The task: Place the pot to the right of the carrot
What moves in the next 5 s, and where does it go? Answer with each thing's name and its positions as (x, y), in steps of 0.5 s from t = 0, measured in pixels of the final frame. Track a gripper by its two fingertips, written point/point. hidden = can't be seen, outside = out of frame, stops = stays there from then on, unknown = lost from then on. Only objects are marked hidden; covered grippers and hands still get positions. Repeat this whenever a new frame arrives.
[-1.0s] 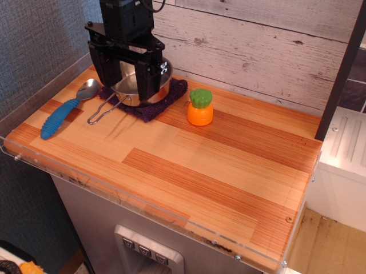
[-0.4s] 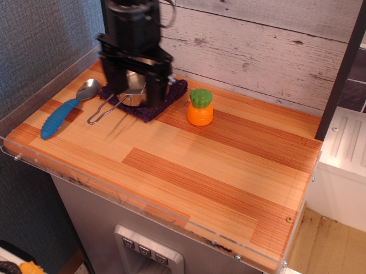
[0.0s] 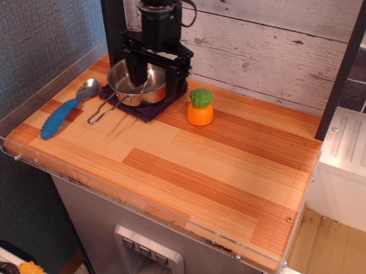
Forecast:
steel pot with wire handle: (138, 83) (138, 83) (133, 83) (109, 89) (122, 68) (169, 91) (230, 127) (244, 131) (256, 133) (261, 145) (262, 148)
black robot gripper: (138, 84)/(173, 99) (151, 88)/(184, 103) (144, 90)/(161, 99) (127, 91)/(137, 95) (135, 62)/(145, 68) (185, 91)/(195, 97) (246, 134)/(256, 142) (261, 138)/(270, 145) (272, 140)/(281, 147) (221, 90)/(258, 104) (142, 73)/(182, 88)

